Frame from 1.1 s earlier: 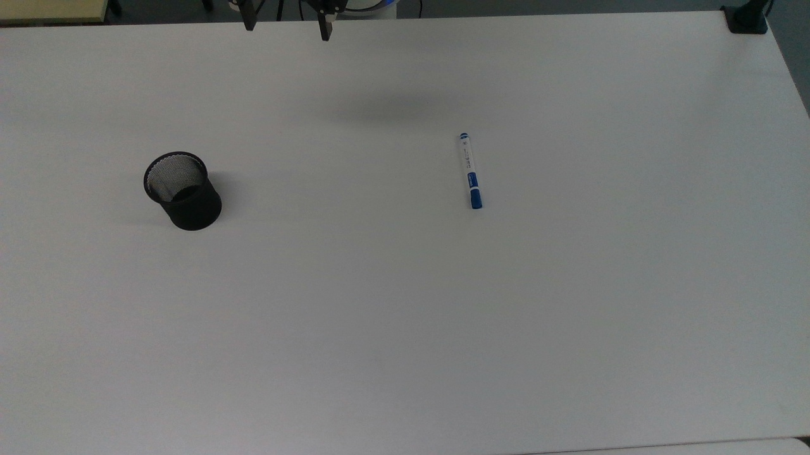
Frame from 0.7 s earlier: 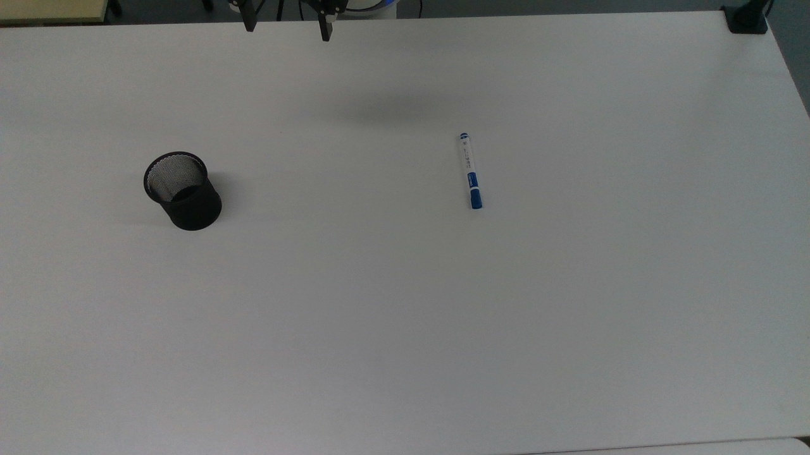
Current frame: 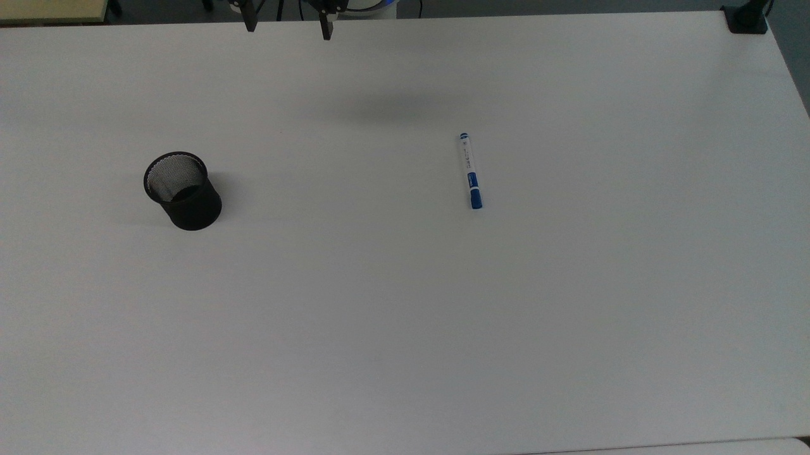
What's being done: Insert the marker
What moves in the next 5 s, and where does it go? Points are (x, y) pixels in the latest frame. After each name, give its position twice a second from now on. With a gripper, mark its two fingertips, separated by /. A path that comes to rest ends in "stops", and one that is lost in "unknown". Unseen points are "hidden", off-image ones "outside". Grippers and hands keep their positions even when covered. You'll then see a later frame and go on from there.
blue and white marker: (470, 171) (470, 171) (470, 171) (470, 171) (470, 171) (469, 172) (442, 174) (328, 172) (184, 169) (140, 164) (156, 182)
gripper: (256, 29)/(325, 37) (286, 67)/(353, 59) (396, 133)/(457, 131) (431, 184)/(487, 188) (450, 205)/(500, 209) (470, 212)/(480, 213) (454, 214)/(465, 215) (299, 184)/(311, 188) (168, 196)/(181, 200) (120, 184)/(133, 188) (140, 199)/(152, 202)

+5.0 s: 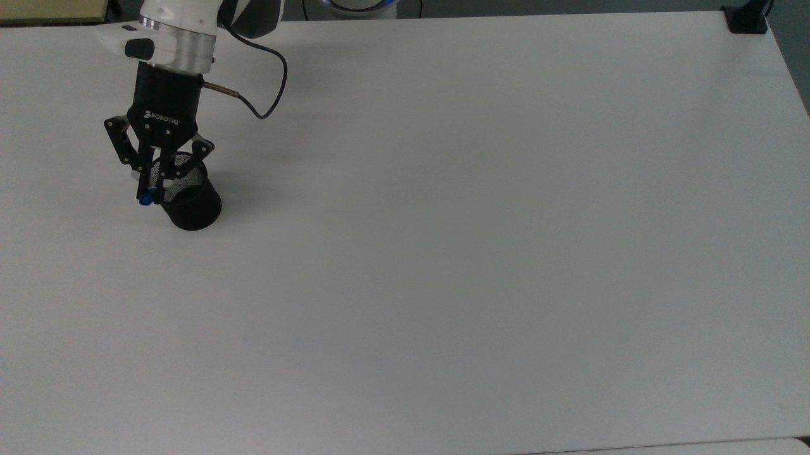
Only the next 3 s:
blue and white marker: (157, 183) (180, 191) stops
gripper: (141, 200)/(153, 203) (136, 199)/(168, 209) (113, 179)/(172, 198) (148, 135)/(210, 168) (238, 69)/(297, 99) (267, 50)/(334, 68) (251, 56)/(320, 73)

